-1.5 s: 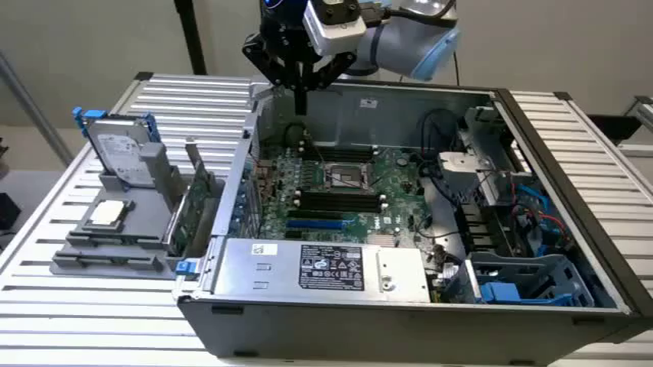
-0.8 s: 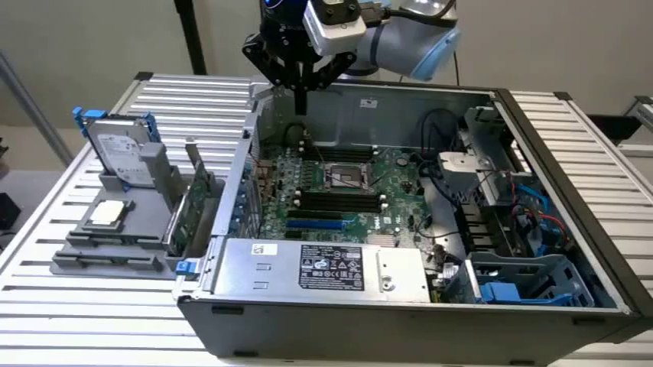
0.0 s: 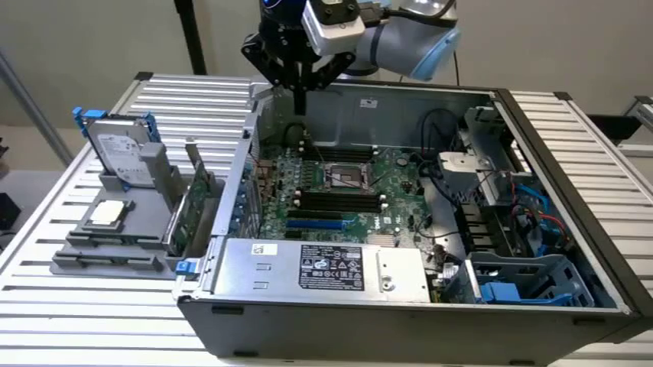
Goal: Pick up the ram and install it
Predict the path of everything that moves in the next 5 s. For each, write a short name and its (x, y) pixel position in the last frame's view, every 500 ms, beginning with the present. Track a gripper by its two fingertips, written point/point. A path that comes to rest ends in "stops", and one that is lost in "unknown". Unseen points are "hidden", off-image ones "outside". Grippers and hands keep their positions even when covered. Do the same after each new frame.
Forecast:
gripper: (301, 111)/(301, 111) (290, 113)/(290, 113) (272, 117)/(272, 117) (254, 118)/(254, 118) (235, 119)/(235, 119) (216, 120)/(216, 120) (198, 122)/(198, 122) (179, 125)/(179, 125) (162, 129)/(162, 129) (144, 134)/(144, 134) (126, 139)/(126, 139)

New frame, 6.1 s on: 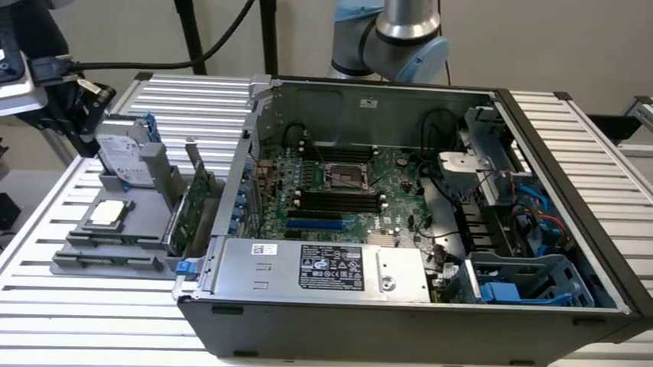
gripper: (93, 152)/(93, 152) (83, 159)/(83, 159) (74, 167)/(74, 167) (68, 171)/(68, 171) stops

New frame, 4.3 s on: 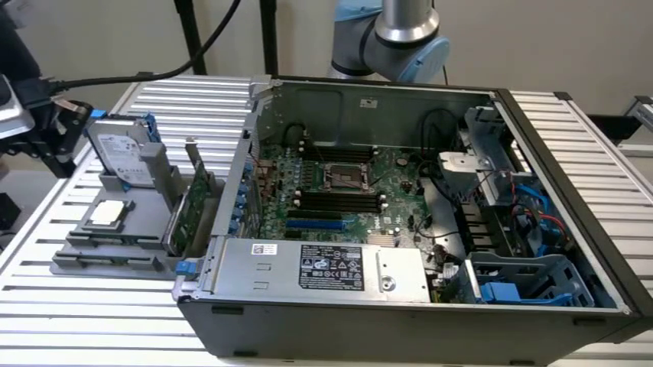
gripper: (68, 172)/(68, 172) (68, 174)/(68, 174) (68, 175)/(68, 175) (69, 176)/(69, 176) (69, 178)/(69, 178) (70, 180)/(70, 180) (70, 182)/(70, 182) (71, 184)/(71, 184) (71, 186)/(71, 186) stops

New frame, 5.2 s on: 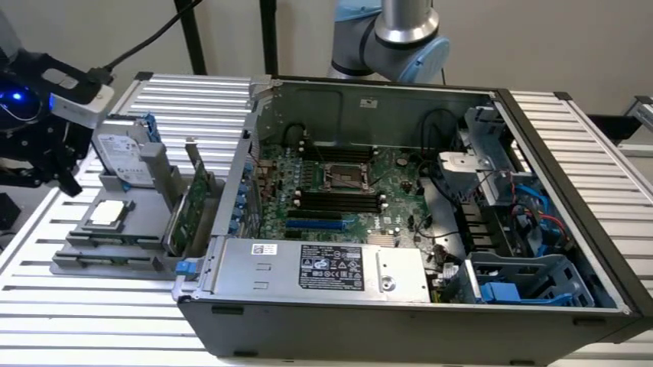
gripper: (72, 191)/(72, 191) (73, 193)/(73, 193) (74, 196)/(74, 196) (75, 198)/(75, 198) (76, 201)/(76, 201) (76, 205)/(76, 205) (77, 209)/(77, 209) (79, 213)/(79, 213) (80, 218)/(80, 218) (82, 223)/(82, 223) (96, 199)/(65, 253)

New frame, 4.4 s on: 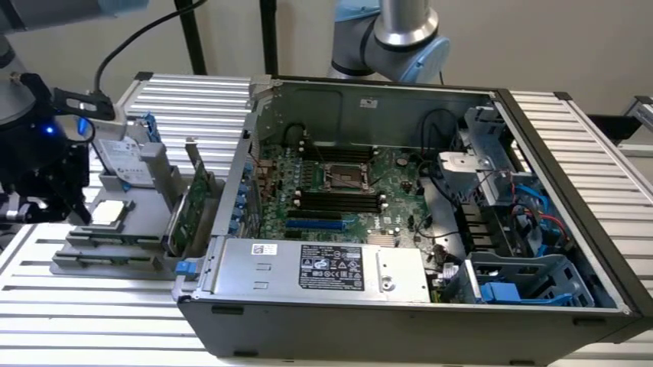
gripper: (81, 222)/(81, 222) (96, 197)/(64, 251) (100, 204)/(70, 258) (103, 208)/(74, 262) (105, 212)/(78, 266) (107, 216)/(81, 270) (109, 220)/(84, 274) (112, 224)/(88, 277) (114, 228)/(91, 280) (116, 231)/(94, 284) (118, 231)/(96, 283)

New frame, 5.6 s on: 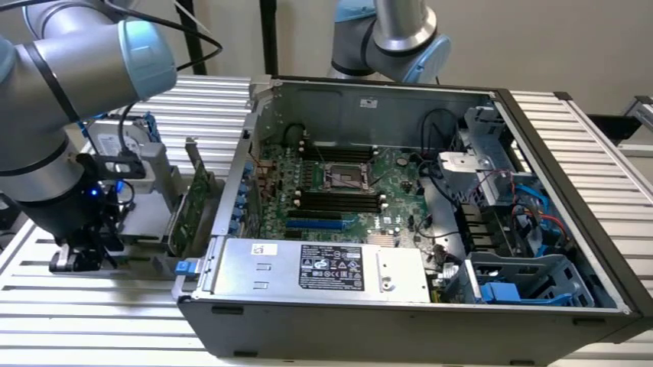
gripper: (118, 230)/(97, 283) (116, 230)/(95, 283) (115, 230)/(94, 282) (114, 229)/(94, 282) (107, 259)/(107, 259) stops

